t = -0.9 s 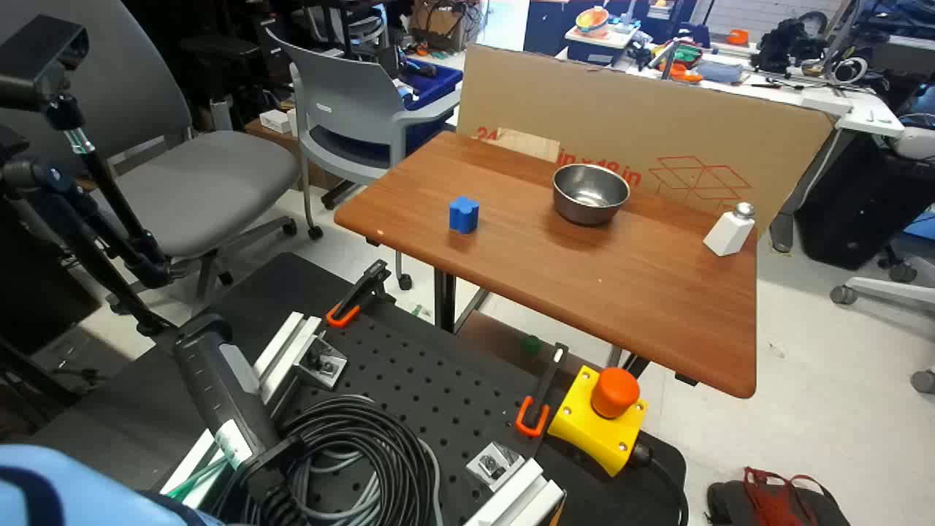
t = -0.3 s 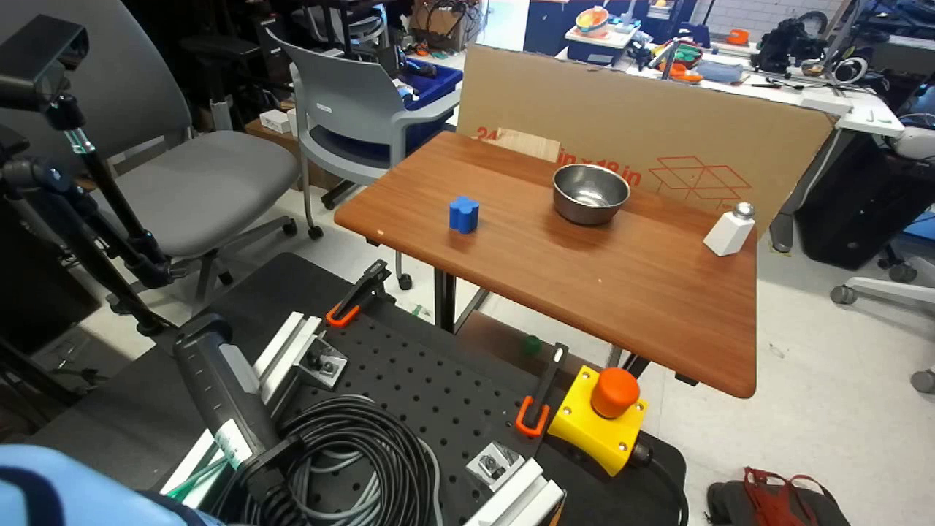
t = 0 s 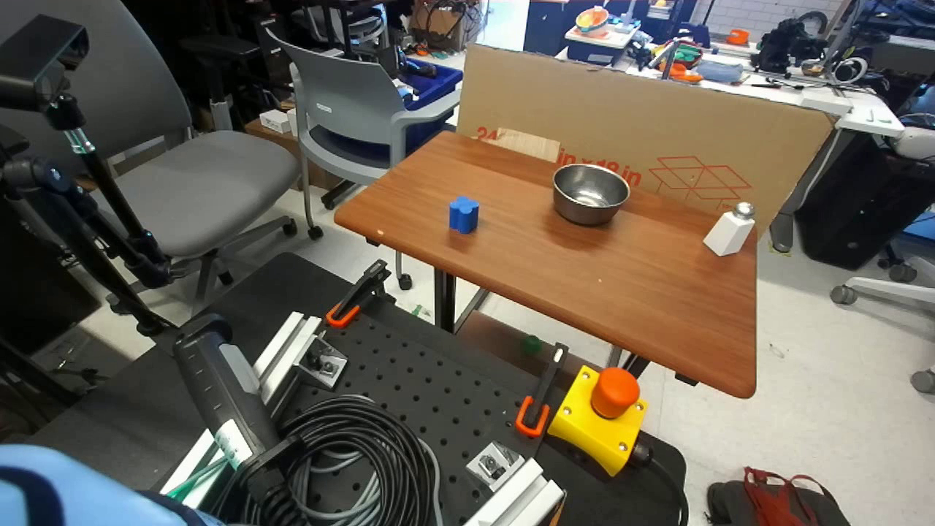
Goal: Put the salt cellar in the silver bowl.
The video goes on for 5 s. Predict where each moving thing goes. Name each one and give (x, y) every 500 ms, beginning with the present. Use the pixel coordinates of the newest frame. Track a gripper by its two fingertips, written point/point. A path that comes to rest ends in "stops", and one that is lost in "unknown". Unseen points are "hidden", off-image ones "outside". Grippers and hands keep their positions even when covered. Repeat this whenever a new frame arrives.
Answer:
white salt cellar with silver cap: (729, 231) (729, 231) (729, 231) (729, 231) (729, 231) (729, 231) (729, 231) (725, 220) (720, 206) (715, 191) (664, 178)
gripper: outside outside outside (824, 87)/(726, 57) (830, 143)/(750, 109) (808, 187)/(741, 154) (792, 219)/(729, 189) (779, 239)/(718, 211) (744, 242)/(716, 228) (728, 202)/(705, 193) (652, 120)/(629, 113)

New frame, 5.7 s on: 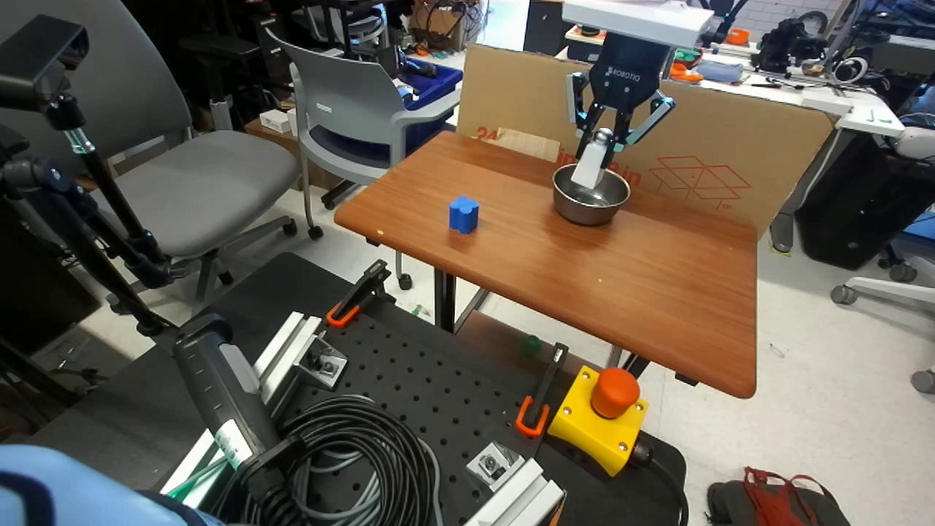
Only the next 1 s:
white salt cellar with silver cap: (592, 161) (591, 179) (596, 188)
gripper: (603, 167)/(582, 160) (601, 184)/(580, 177) (606, 194)/(587, 188)

